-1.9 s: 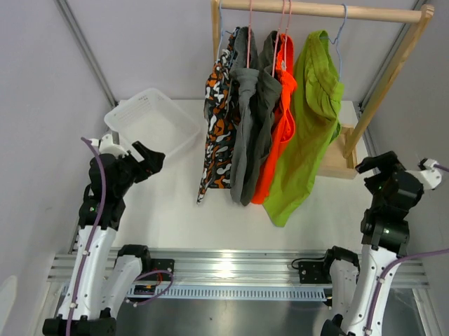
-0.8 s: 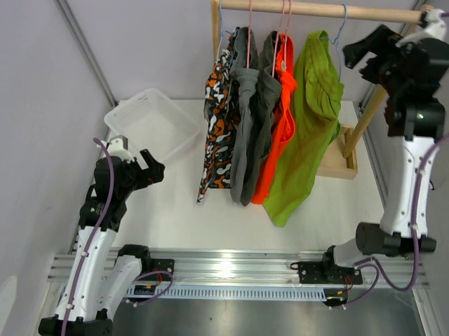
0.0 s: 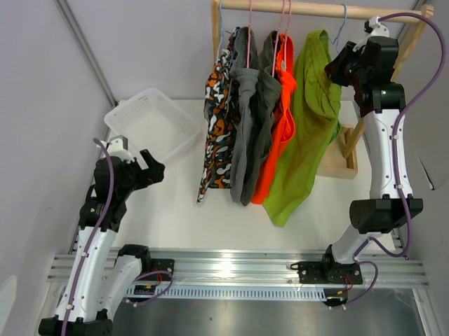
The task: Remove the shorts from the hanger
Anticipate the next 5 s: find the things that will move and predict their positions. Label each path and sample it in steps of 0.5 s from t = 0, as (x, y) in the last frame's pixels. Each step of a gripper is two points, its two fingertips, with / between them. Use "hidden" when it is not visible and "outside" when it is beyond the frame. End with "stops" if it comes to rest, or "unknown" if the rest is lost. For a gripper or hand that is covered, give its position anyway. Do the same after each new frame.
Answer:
lime green shorts: (306, 126) (310, 123) (317, 135) (319, 143) (318, 143) (304, 170) (304, 176) (298, 185) (283, 196) (266, 219) (202, 199)
blue wire hanger: (335, 60) (344, 55) (355, 70) (358, 81) (358, 83) (347, 105) (351, 130) (363, 135) (355, 85) (355, 61) (371, 58)
robot's left gripper: (140, 173)/(163, 166) (159, 148)/(186, 148) (290, 142)/(316, 164) (327, 177)/(349, 202) (331, 170)/(334, 173) (313, 231)/(313, 231) (307, 212)/(307, 212) (298, 175)/(298, 175) (250, 233)/(250, 233) (215, 226)/(215, 226) (170, 154)/(170, 154)
robot's right gripper: (327, 68)/(329, 69) (332, 64)/(332, 64) (345, 77)/(345, 77) (340, 91)/(340, 91) (341, 93)/(341, 93) (338, 97)/(338, 97) (341, 118)/(341, 118) (355, 129)/(355, 129) (344, 74)/(344, 74) (346, 52)/(346, 52) (345, 72)/(352, 79)

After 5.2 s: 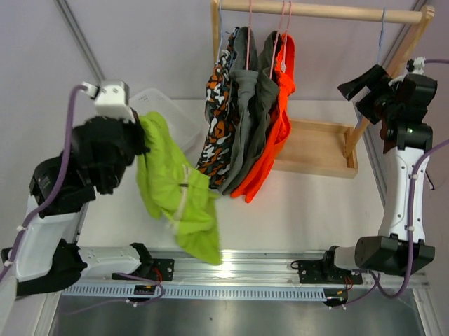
lime green shorts: (177, 188) (139, 111) (153, 123) (155, 127) stops
blue wire hanger: (378, 60) (352, 63) (359, 64) (357, 63) (361, 63) (373, 64) (362, 62) stops
robot's left gripper: (144, 123)/(144, 123) (124, 41)/(124, 41) (133, 68)/(150, 64) (131, 116)/(156, 107) (139, 166)/(165, 160) (141, 169)/(167, 165) stops
robot's right gripper: (341, 87)/(358, 104) (333, 127)/(349, 142) (325, 138)/(341, 152) (334, 119)/(351, 130) (299, 43)/(315, 48) (284, 58)/(298, 63) (293, 63)/(308, 69) (287, 51)/(303, 58) (275, 52)/(289, 57) (272, 49)/(293, 57) (290, 43)/(312, 53)

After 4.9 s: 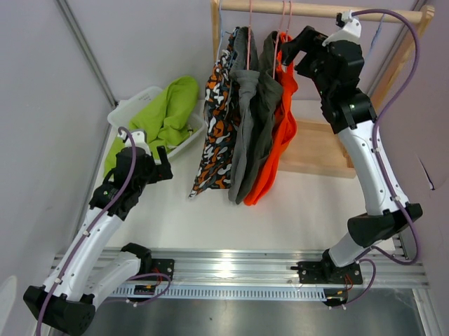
bright orange shorts: (276, 124) (276, 124) (276, 124) (277, 122) (280, 119) (306, 126) (317, 146) (318, 148) (314, 163) (305, 185) (287, 194)
pink wire hanger: (286, 56) (286, 56) (286, 56) (287, 55) (290, 51) (343, 61) (354, 83) (359, 91) (357, 105) (351, 130) (347, 107)
dark olive shorts: (261, 118) (261, 118) (261, 118) (262, 117) (265, 115) (270, 117) stops
robot's left gripper: (143, 169)/(169, 165) (143, 169)/(169, 165) (143, 169)/(169, 165) (143, 169)/(169, 165) (143, 169)/(169, 165) (208, 130)/(237, 143) (304, 164)/(325, 190) (327, 178)/(328, 178) (309, 236)/(309, 236) (318, 185)/(318, 185) (284, 223)/(284, 223)
robot's right gripper: (284, 45)/(308, 54) (292, 49)/(306, 54) (288, 49)/(302, 54) (281, 42)/(292, 46) (287, 40)/(287, 40) (339, 50)/(339, 50) (345, 71)/(345, 71) (351, 78)/(351, 78) (356, 83)/(356, 83) (346, 123)/(346, 123) (350, 89)/(350, 89)

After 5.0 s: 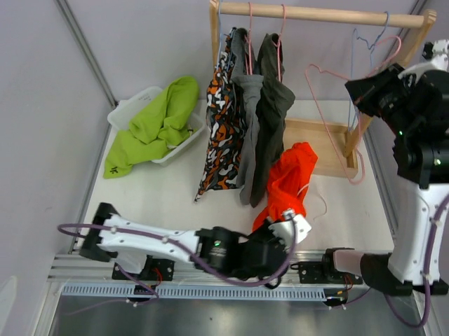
bright orange shorts: (286, 194) (266, 222) (245, 230) (196, 184) (143, 114) (136, 86) (139, 105) (140, 116) stops
pink wire hanger: (347, 106) (331, 71) (334, 59) (339, 61) (332, 59) stops
robot's left gripper: (277, 228)/(277, 228) (235, 246)/(235, 246) (219, 226)/(219, 226) (178, 142)/(178, 142) (108, 11)/(108, 11) (140, 51)/(145, 49) (131, 111)/(157, 101) (143, 178)/(169, 174) (144, 180)/(170, 177) (143, 179)/(169, 177) (144, 172)/(170, 170)
robot's right gripper: (350, 84)/(350, 84) (333, 29)/(333, 29) (324, 49)/(329, 53) (341, 91)/(361, 107) (336, 126)/(355, 139) (318, 143)/(336, 152) (328, 108)/(349, 111) (283, 46)/(304, 48) (274, 53)/(281, 54) (277, 53)/(278, 53) (281, 52)/(281, 52)

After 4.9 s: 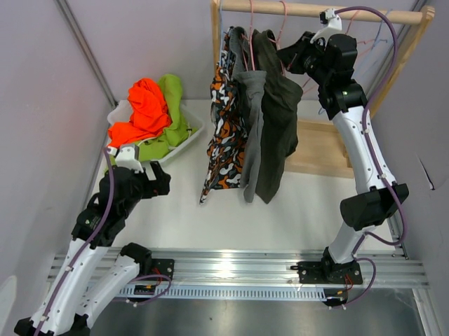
blue wire hanger: (359, 64) (360, 66) (364, 68) (364, 68) (365, 68) (367, 69) (368, 70) (371, 74) stops
pink wire hanger: (333, 60) (338, 62) (352, 66) (358, 68) (360, 69) stops
dark olive shorts: (276, 115) (290, 116) (306, 131) (307, 130) (293, 149) (276, 188) (268, 204) (257, 204) (257, 203) (254, 201) (252, 200)
pink wire hanger: (281, 56) (312, 57) (319, 71) (323, 75) (323, 82) (319, 148) (309, 210) (285, 221) (285, 221) (283, 216) (287, 195)
robot's left gripper: (144, 178)/(169, 176) (207, 94)/(236, 103) (301, 146)/(326, 167) (308, 152)/(327, 167) (295, 176)/(295, 176) (279, 221)/(279, 221) (270, 211)/(270, 211) (232, 214)/(232, 214) (234, 203)/(234, 203) (233, 198)/(233, 198) (228, 197)/(228, 197)
robot's right gripper: (279, 53)/(279, 53) (309, 51)/(309, 51) (328, 60)/(328, 60) (322, 70)/(322, 70) (322, 69)/(322, 69) (334, 59)/(334, 59) (298, 117)/(322, 125) (291, 183)/(313, 191) (280, 212)/(301, 220) (284, 236)/(292, 239) (289, 222)/(289, 222)

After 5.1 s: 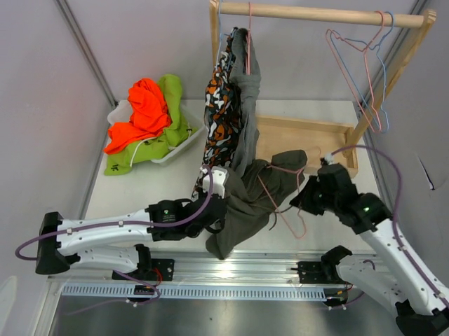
dark olive shorts: (251, 200) (256, 201) (258, 201) (259, 201) (258, 203) (221, 204) (168, 120) (148, 92) (156, 110) (154, 117) (153, 117)
pink wire hanger: (289, 189) (303, 135) (318, 84) (328, 59) (326, 61) (341, 72) stops
robot's left gripper: (225, 201)/(225, 201) (225, 210)/(225, 210) (224, 229)/(224, 229) (229, 231)/(229, 231) (231, 234)/(231, 234) (212, 178)/(212, 178) (143, 66)/(143, 66) (126, 17)/(126, 17) (130, 113)/(155, 105) (128, 154)/(154, 147) (133, 175)/(158, 170)
robot's right gripper: (292, 203)/(292, 203) (307, 169)/(307, 169) (324, 93)/(324, 93) (324, 75)/(324, 75) (316, 83)/(316, 83) (319, 101)/(345, 113) (334, 128)/(359, 138) (312, 155)/(334, 162) (304, 116)/(325, 117) (248, 51)/(272, 55) (241, 59)/(248, 61)

